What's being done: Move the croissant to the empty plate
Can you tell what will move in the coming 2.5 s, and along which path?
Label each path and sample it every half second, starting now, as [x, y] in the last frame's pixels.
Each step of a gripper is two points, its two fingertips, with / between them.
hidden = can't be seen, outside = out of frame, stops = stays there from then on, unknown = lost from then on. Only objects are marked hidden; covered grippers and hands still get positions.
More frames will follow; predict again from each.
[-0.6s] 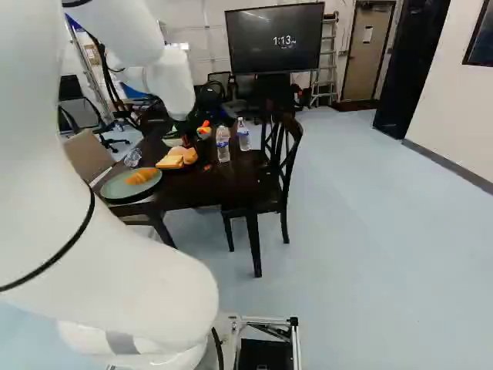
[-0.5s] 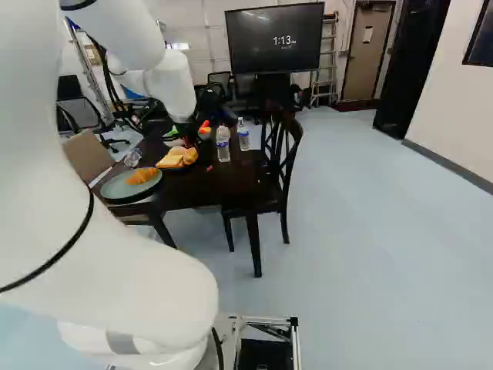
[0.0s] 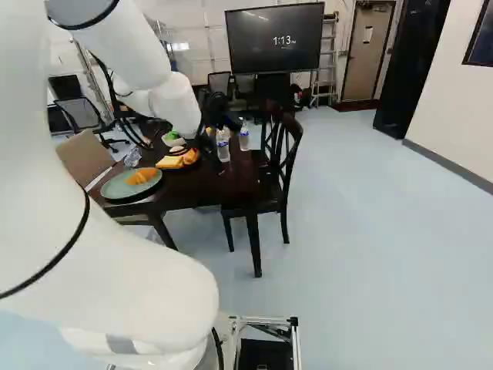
black robot gripper: [228, 163]/[219, 174] [239, 160]/[233, 176] [241, 160]/[247, 176] [236, 162]/[253, 175] [228, 163]/[253, 173] [220, 163]/[248, 169]

